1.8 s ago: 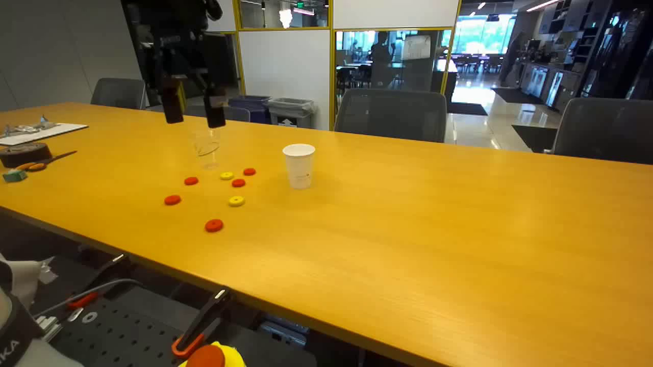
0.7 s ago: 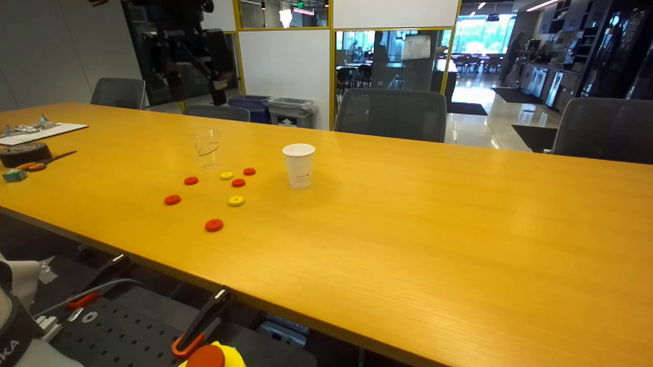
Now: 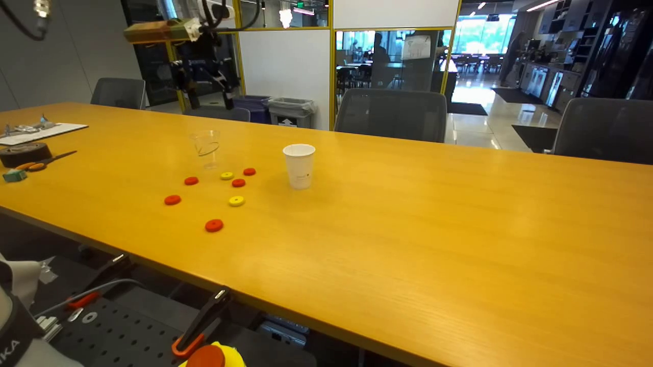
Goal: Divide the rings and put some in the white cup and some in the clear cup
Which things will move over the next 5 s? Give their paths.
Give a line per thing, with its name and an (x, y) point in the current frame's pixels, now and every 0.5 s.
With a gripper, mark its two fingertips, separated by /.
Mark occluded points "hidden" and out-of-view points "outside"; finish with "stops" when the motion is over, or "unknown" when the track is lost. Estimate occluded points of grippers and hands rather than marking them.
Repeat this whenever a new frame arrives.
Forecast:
red ring: (249, 171) (249, 171) (249, 171) (249, 171) (249, 171) (249, 171) (249, 171) (249, 170) (250, 166) (251, 162) (240, 139)
gripper: (231, 109)/(200, 109) (255, 126)/(227, 124) (256, 144)/(231, 139) (254, 157)/(231, 152) (258, 164)/(237, 159) (258, 174)/(238, 168) (259, 176)/(239, 170) (263, 174)/(243, 168) (259, 174)/(246, 170) (257, 173)/(248, 171) (255, 135)/(246, 134)

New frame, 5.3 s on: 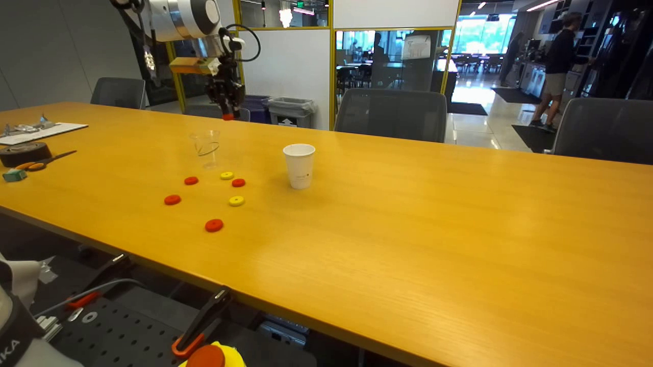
red ring: (229, 117) (198, 117) (194, 125) (200, 132) (205, 150) (209, 164) stops
gripper: (238, 117)/(228, 116) (206, 117)/(196, 115) (204, 126)/(194, 124) (210, 129)/(200, 127) (218, 126)/(200, 123) (226, 111)/(204, 109) (244, 127)/(223, 126) (247, 162)/(228, 156) (240, 176)/(223, 167) (246, 185)/(229, 175) (247, 189)/(231, 180)

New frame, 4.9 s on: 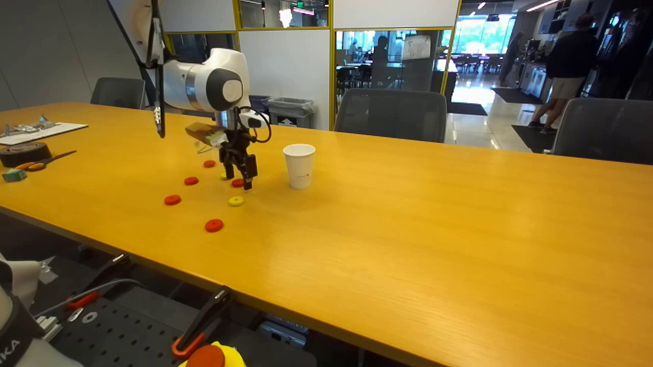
red ring: (238, 182) (238, 182) (241, 185) (248, 175) (221, 148) (192, 121) (190, 119) (196, 123) (200, 132) (204, 145) (208, 157)
gripper: (247, 188)/(231, 179) (247, 191)/(231, 181) (245, 189)/(237, 184) (252, 180)/(244, 176) (237, 136)/(228, 133) (196, 117)/(186, 115) (193, 122)/(182, 120) (203, 125)/(192, 123) (208, 129)/(194, 127) (215, 124)/(192, 121) (220, 118)/(196, 116)

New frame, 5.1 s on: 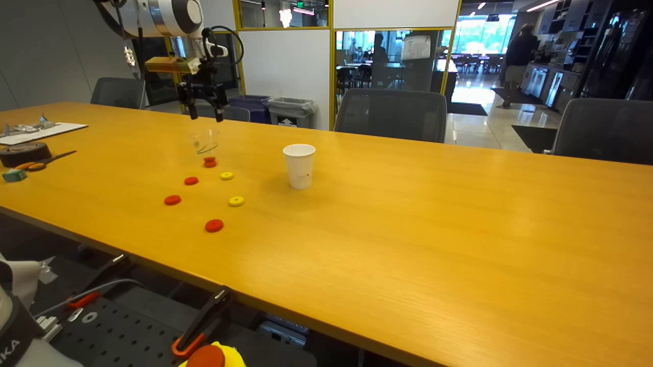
yellow ring: (227, 176) (227, 176) (227, 176) (227, 176) (227, 176) (227, 176) (227, 176) (228, 174) (234, 166) (258, 153) (289, 138)
gripper: (220, 121)/(197, 119) (229, 146)/(207, 142) (239, 166)/(218, 161) (238, 174)/(218, 167) (234, 174)/(213, 167) (238, 176)/(218, 170) (238, 178)/(218, 171) (234, 179)/(222, 175) (237, 173)/(228, 171) (266, 139)/(257, 138) (298, 134)/(289, 132)

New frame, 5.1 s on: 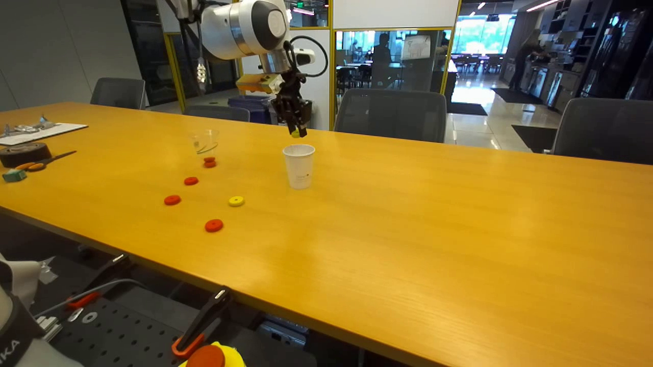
gripper: (303, 136)/(294, 134) (305, 146)/(296, 144) (303, 149)/(293, 147) (307, 145)/(289, 141) (293, 137)/(274, 133) (244, 165)/(226, 156) (238, 186)/(221, 174) (239, 203)/(223, 190) (244, 211)/(228, 198) (246, 206)/(230, 194) (245, 206)/(229, 194)

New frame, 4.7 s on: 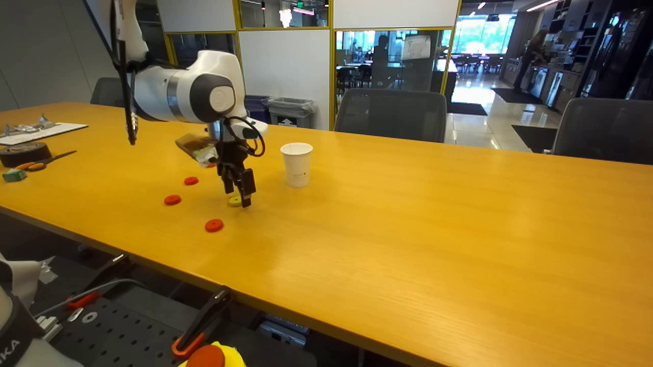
yellow ring: (236, 201) (236, 201) (236, 201) (240, 199) (263, 177) (278, 140) (287, 129) (296, 140) hidden hidden hidden
gripper: (246, 205)/(230, 193) (245, 206)/(229, 194) (243, 207)/(232, 198) (245, 204)/(237, 199) (269, 180)/(261, 176) (285, 142)/(276, 139) (293, 132)/(285, 129) (302, 142)/(294, 140) (307, 145)/(292, 141) (293, 134)/(274, 130) (237, 141)/(215, 137)

